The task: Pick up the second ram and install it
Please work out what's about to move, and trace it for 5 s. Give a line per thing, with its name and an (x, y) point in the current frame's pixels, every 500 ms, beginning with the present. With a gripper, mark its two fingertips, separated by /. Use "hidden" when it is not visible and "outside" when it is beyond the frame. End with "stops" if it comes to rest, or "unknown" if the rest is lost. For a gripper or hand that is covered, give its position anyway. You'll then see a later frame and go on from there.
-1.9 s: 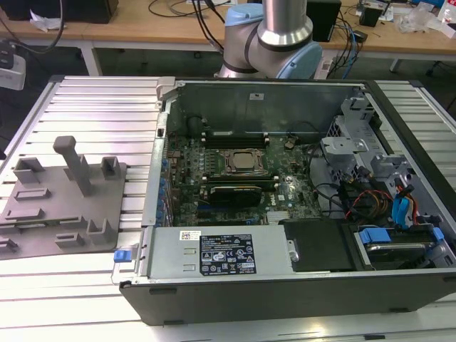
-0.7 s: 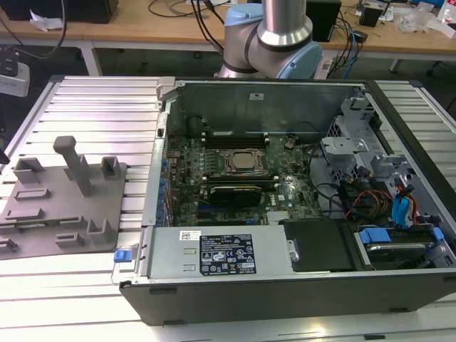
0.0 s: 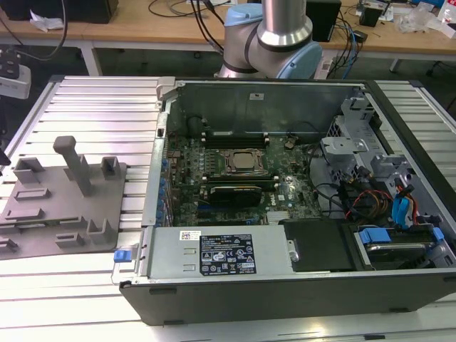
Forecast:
black two-finger gripper: (10, 164)/(0, 175) (11, 166)/(2, 177) (13, 167)/(3, 179) (14, 169)/(5, 181) (15, 171)/(6, 183) (16, 173)/(8, 185) (18, 175)/(9, 187) (19, 176)/(10, 188) (20, 178)/(12, 190) stops

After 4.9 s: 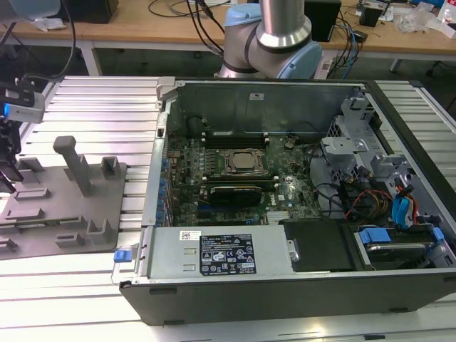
black two-finger gripper: (22, 180)/(14, 192) (22, 180)/(14, 192) (23, 181)/(15, 193) (24, 182)/(16, 194) (27, 184)/(20, 196) (30, 185)/(23, 198) (32, 188)/(25, 201) (33, 192)/(26, 204) (34, 196)/(27, 208) (35, 200)/(28, 212) (36, 202)/(30, 214)

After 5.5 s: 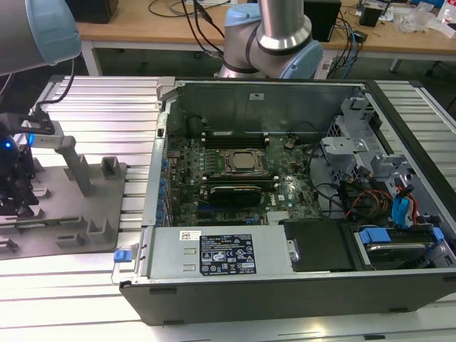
black two-finger gripper: (37, 204)/(31, 216) (39, 207)/(33, 219) (41, 211)/(35, 222) (43, 215)/(37, 226) (43, 216)/(37, 228) (44, 216)/(38, 228) (46, 216)/(41, 228) (48, 216)/(43, 227) (46, 219)/(45, 222) stops

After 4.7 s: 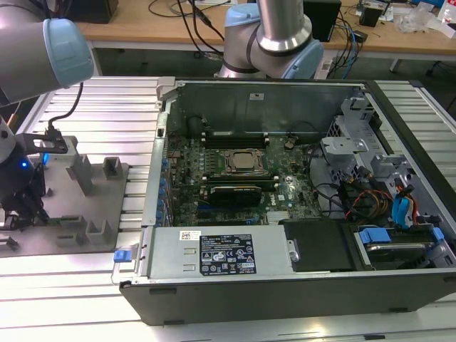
green RAM stick: (42, 222) (42, 222) (42, 222) (40, 221) (39, 219) (37, 217) (34, 214) (30, 208) (25, 202) (19, 194) (9, 180)
black two-finger gripper: (46, 219)/(45, 222) (46, 219)/(45, 222) (45, 219)/(44, 222) (44, 218)/(43, 221) (42, 217)/(42, 220) (41, 215)/(40, 218) (38, 212)/(38, 215) (34, 206)/(33, 209) (29, 200)/(28, 203) (23, 193)/(21, 196) (13, 181)/(11, 184)

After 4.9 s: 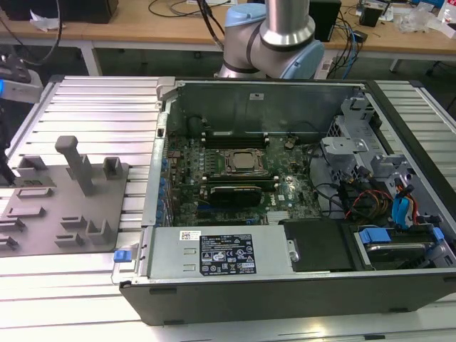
green RAM stick: (10, 182) (4, 168) (1, 155) (1, 143) (1, 131) (1, 119) (2, 115) (12, 115) (35, 115) (49, 115) (67, 115)
black two-finger gripper: (13, 181)/(11, 184) outside outside outside outside outside outside (11, 113)/(10, 116) (36, 113)/(35, 116) (51, 113)/(50, 116) (70, 113)/(69, 116)

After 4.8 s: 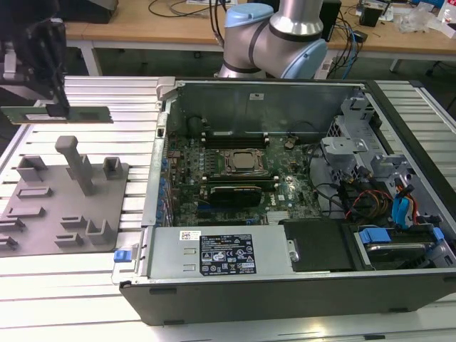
green RAM stick: (57, 115) (83, 115) (108, 115) (132, 115) (154, 115) (174, 115) (194, 115) (214, 115) (239, 115) (257, 115) (265, 115)
black two-finger gripper: (60, 113)/(58, 116) (85, 113)/(84, 116) (110, 113)/(110, 116) (134, 113)/(134, 116) (156, 113)/(156, 116) (176, 113)/(176, 116) (197, 113)/(197, 116) (217, 113)/(217, 116) (242, 113)/(242, 116) (260, 113)/(260, 116) (269, 113)/(269, 116)

